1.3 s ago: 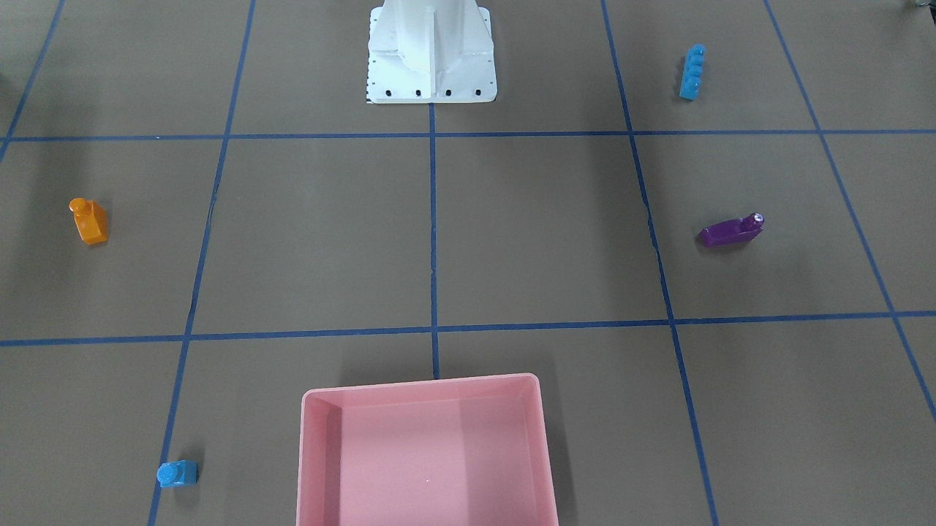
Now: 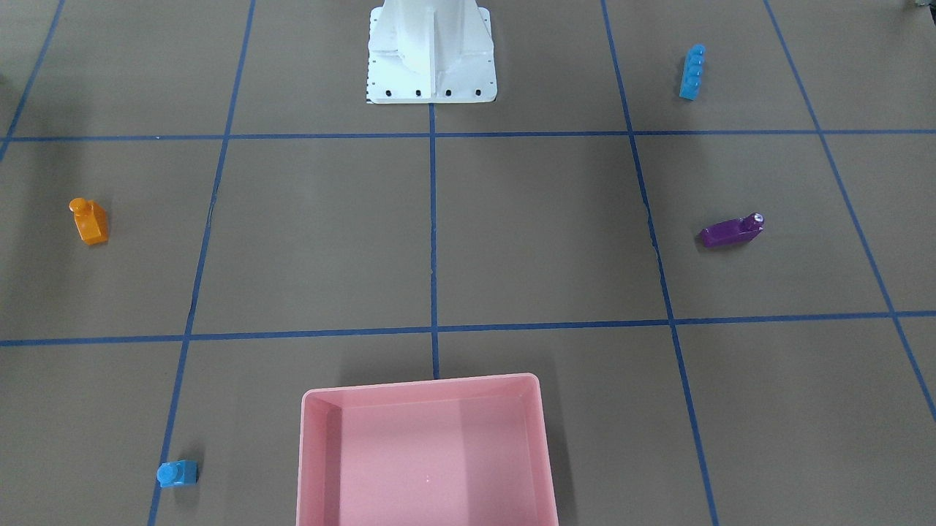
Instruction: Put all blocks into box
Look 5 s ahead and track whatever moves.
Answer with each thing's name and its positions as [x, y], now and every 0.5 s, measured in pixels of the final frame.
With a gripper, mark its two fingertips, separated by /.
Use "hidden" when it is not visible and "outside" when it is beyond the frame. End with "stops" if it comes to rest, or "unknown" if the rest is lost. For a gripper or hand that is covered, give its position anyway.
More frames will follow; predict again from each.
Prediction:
orange block: [89, 222] [89, 222] [89, 222] [89, 222] [89, 222] [96, 227] [144, 262] [191, 298] [244, 346] [312, 426] [343, 464]
robot's right gripper: outside outside [17, 190]/outside [85, 202]/[30, 216] [103, 211]/[49, 220] [102, 218]/[72, 224] [116, 214]/[95, 219] [162, 255]/[140, 262] [265, 340]/[241, 345] [339, 427]/[313, 429] [358, 456]/[332, 456]

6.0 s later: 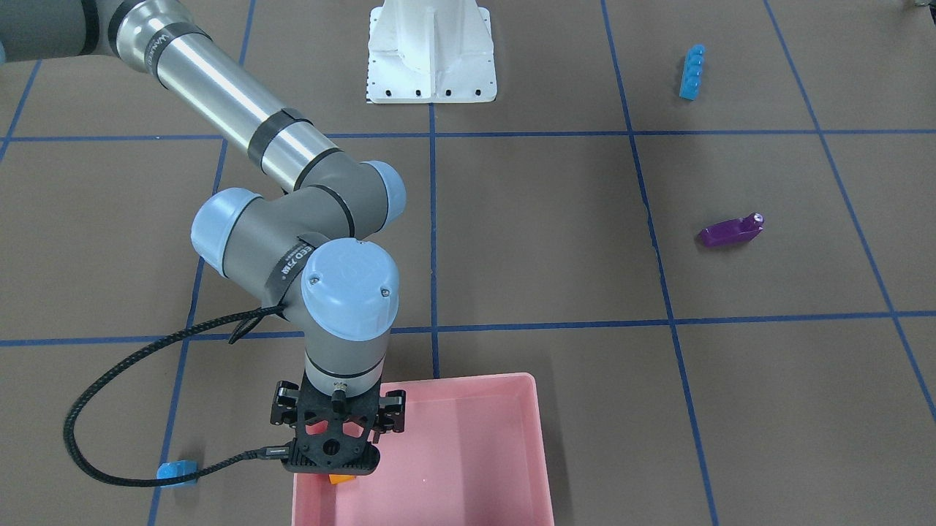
purple block: [731, 231] [731, 231] [731, 231] [731, 231] [731, 231] [731, 231] [731, 231] [731, 231] [721, 227] [698, 233] [605, 296]
robot's left gripper: outside outside [923, 182]/[864, 151] [828, 204]/[784, 170] [787, 233]/[749, 199] [777, 249]/[741, 215] [769, 249]/[734, 214] [755, 243]/[731, 218] [746, 235]/[733, 222] [710, 221]/[693, 211] [625, 243]/[605, 237]
robot's right gripper: [371, 436]/[303, 432] [340, 368]/[259, 371] [172, 281]/[89, 290] [59, 223]/outside [50, 213]/outside [51, 213]/outside [54, 215]/outside [55, 215]/outside [55, 215]/outside [55, 216]/outside [59, 236]/outside

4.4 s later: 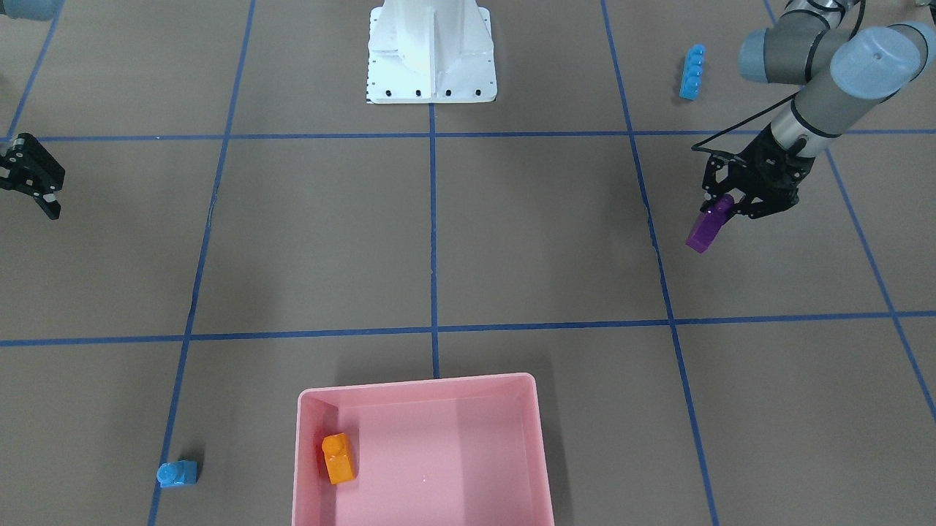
purple block: [711, 224] [619, 287] [527, 350] [479, 390] [450, 421] [442, 430] stops
small blue block: [177, 473] [177, 473] [177, 473] [177, 473] [177, 473] [177, 473] [177, 473] [179, 473] [183, 473] [211, 476] [247, 480]
robot's left gripper: [719, 222]/[703, 211] [638, 236]/[619, 229] [532, 323]/[510, 321] [482, 401]/[460, 403] [481, 391]/[432, 393] [502, 344]/[444, 328] [597, 310]/[544, 285] [612, 304]/[560, 278] [612, 304]/[560, 278] [615, 303]/[563, 278] [653, 299]/[603, 271]
robot's right gripper: [55, 216]/outside [57, 231]/outside [84, 285]/[0, 300] [125, 352]/[47, 369] [157, 384]/[84, 401] [171, 415]/[100, 427] [189, 455]/[122, 464] [204, 468]/[139, 474] [207, 467]/[166, 471] [193, 484]/[168, 486] [209, 491]/[181, 492]

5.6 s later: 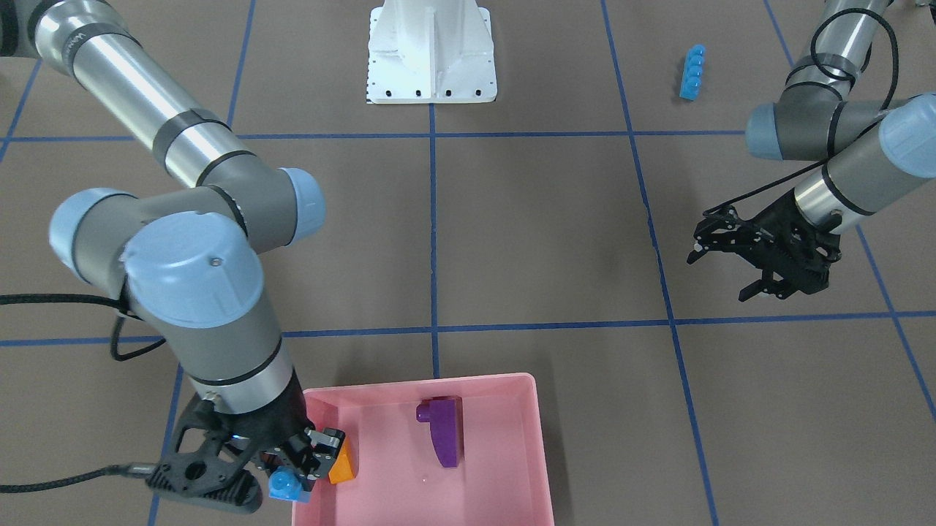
small blue block: [290, 485] [330, 473] [370, 462] [405, 451] stops
robot's left gripper: [738, 296]/[691, 261] [757, 283]/[712, 248] [770, 248]/[725, 214] [792, 195]/[746, 166] [765, 143]/[723, 118] [727, 112]/[689, 90] [716, 94]/[678, 79] [703, 90]/[681, 82] stops
robot's right gripper: [307, 481]/[280, 476] [367, 458]/[341, 452] [395, 449]/[331, 436] [358, 391]/[283, 383] [257, 304]/[177, 301] [148, 232]/[65, 232] [81, 190]/outside stops

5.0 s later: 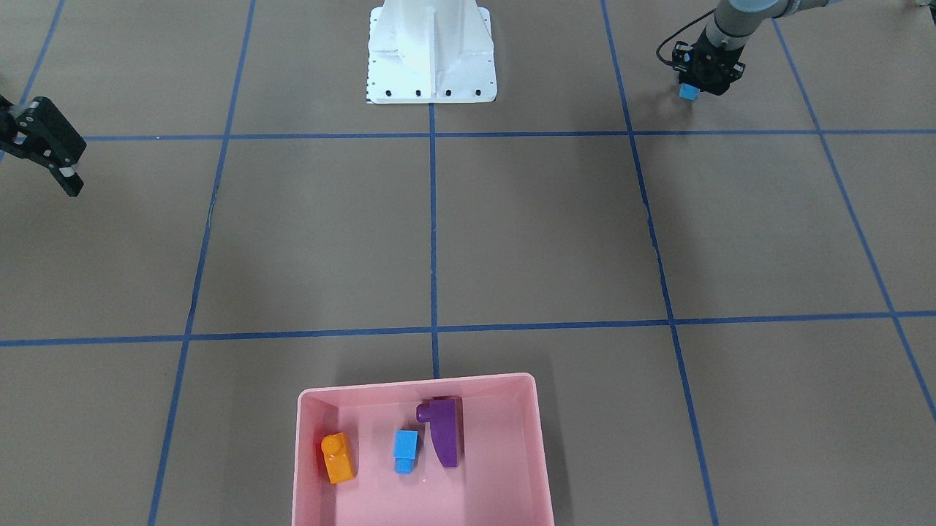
long blue studded block: [692, 73] [690, 76] [677, 79] [636, 105] [587, 167] [539, 248] [511, 337] [486, 426] [487, 453] stops
robot's left gripper: [702, 91]/[682, 83] [699, 90]/[684, 84] [685, 89]/[670, 83] [640, 122]/[624, 114] [596, 157]/[578, 148] [552, 256]/[528, 248] [528, 355]/[501, 351] [504, 443]/[475, 443] [501, 442]/[456, 444] [531, 384]/[462, 377] [623, 293]/[563, 274]
robot's right gripper: [76, 193]/outside [77, 193]/outside [75, 192]/outside [67, 189]/outside [48, 187]/outside [1, 172]/outside outside outside outside outside outside

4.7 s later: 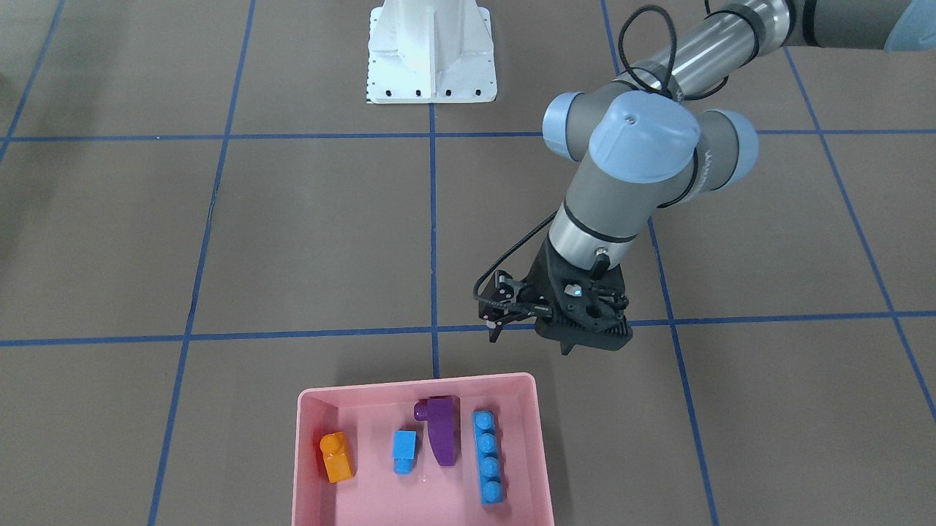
robot's left gripper: [562, 348]/[497, 335] [680, 264]/[620, 241] [744, 242]/[684, 214] [743, 234]/[682, 205] [737, 222]/[676, 190] [733, 220]/[671, 187] [733, 218]/[670, 185] [733, 215]/[670, 180] [735, 211]/[672, 176] stops

